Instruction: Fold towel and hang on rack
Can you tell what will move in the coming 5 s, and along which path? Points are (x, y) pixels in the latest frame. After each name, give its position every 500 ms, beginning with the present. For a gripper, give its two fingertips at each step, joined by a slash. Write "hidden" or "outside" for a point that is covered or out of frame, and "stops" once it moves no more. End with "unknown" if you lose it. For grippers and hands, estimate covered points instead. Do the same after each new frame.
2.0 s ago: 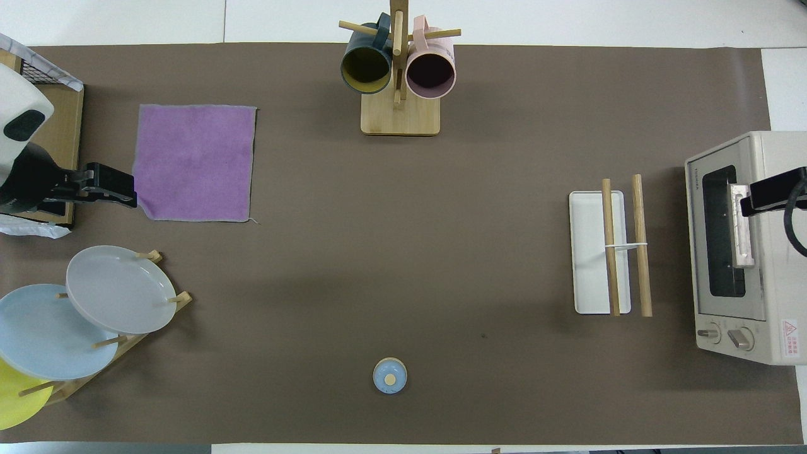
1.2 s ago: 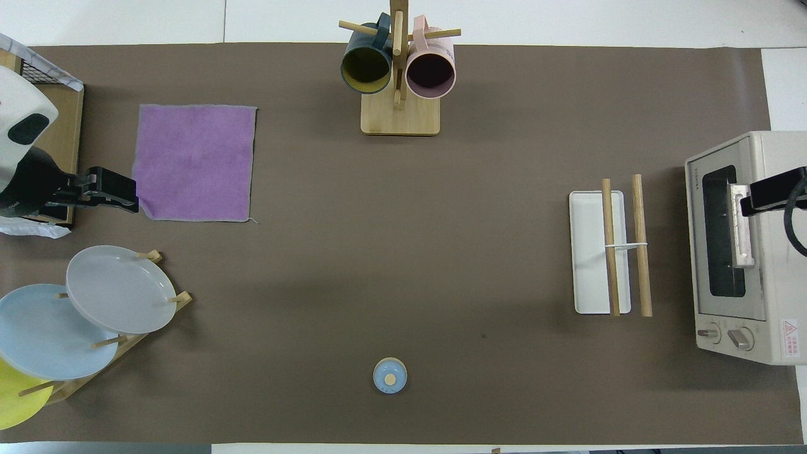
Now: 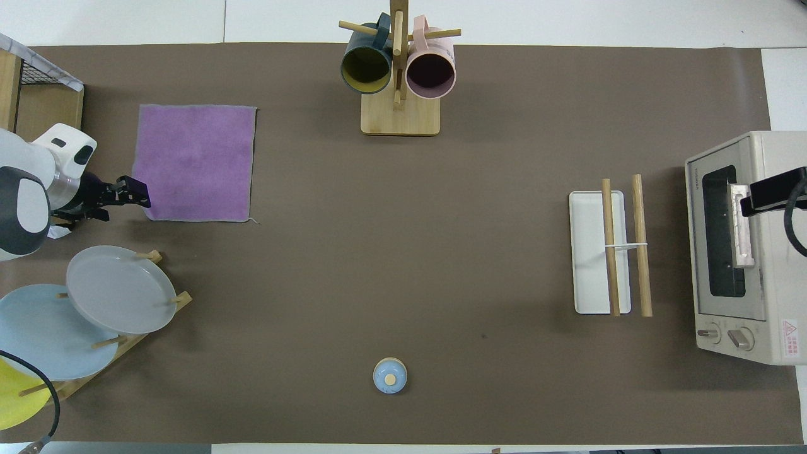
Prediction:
purple and gray towel: (194, 163) (194, 163) (194, 163) (195, 162) (201, 165) (217, 173) (230, 180) stops
robot's left gripper: (145, 201)/(106, 214) (152, 196)/(120, 208) (139, 201)/(136, 202) (138, 200)/(137, 200) (143, 179)/(142, 179) (226, 204)/(226, 204) (236, 222)/(235, 222) (238, 213)/(204, 210) (215, 198)/(173, 200) (218, 200)/(180, 203) (219, 199)/(188, 203)

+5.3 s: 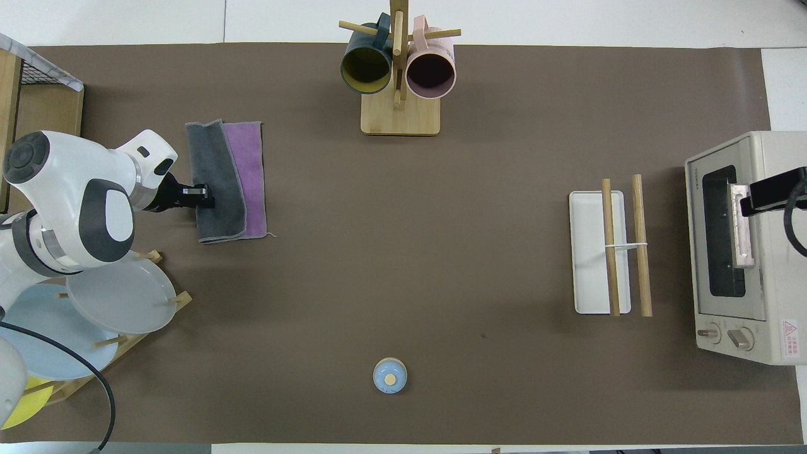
purple and gray towel: (230, 180) (227, 181) (233, 185) (257, 188) (290, 191) (342, 194) (397, 197) (410, 208) (403, 206) (410, 207) (476, 224)
robot's left gripper: (210, 200)/(197, 202) (205, 200)/(204, 200) (211, 187)/(209, 188) (248, 174)/(247, 175) (277, 166)/(277, 169) (346, 162)/(347, 164) (386, 172)/(387, 175) (398, 186)/(399, 188) (397, 185)/(399, 188) (398, 186)/(399, 189) (385, 172)/(407, 223)
robot's right gripper: outside/(748, 207) outside/(748, 207) outside/(748, 207) outside/(748, 207) (729, 209)/(669, 204) (555, 219)/(524, 164) (475, 224)/(465, 157) (423, 222)/(417, 156) (420, 187)/(419, 169) (421, 189)/(421, 188) (472, 215)/(471, 214)

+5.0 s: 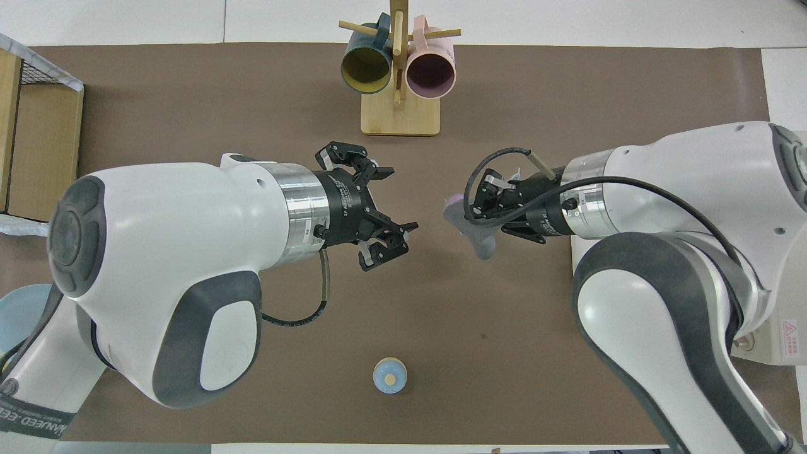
purple and gray towel: (475, 223) (503, 243) (549, 239) (596, 235) (614, 233) (622, 234) (622, 237) (617, 238) stops
robot's left gripper: (386, 172)/(408, 222) (324, 166)/(332, 229) (212, 151)/(197, 209) (159, 167)/(114, 201) (125, 179)/(60, 189) (127, 195)/(63, 203) (119, 186)/(51, 192) stops
robot's right gripper: (471, 214)/(470, 213) (542, 228)/(541, 228) (599, 242)/(598, 242) (632, 232)/(631, 233) (659, 232)/(657, 232) (666, 242)/(665, 242) (679, 236)/(651, 243) (723, 217)/(667, 231) (779, 200)/(713, 216) stops

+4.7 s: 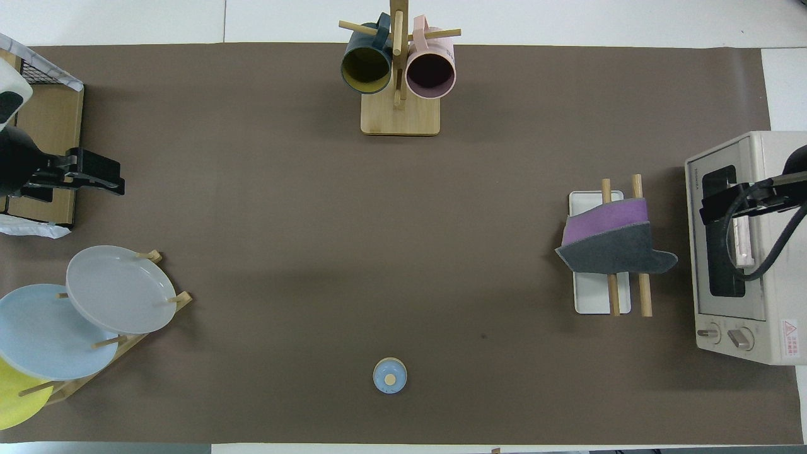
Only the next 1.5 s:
robot's right gripper: (778, 203)/(708, 215) (777, 208)/(706, 212) (788, 201)/(715, 204) (794, 202)/(721, 204)

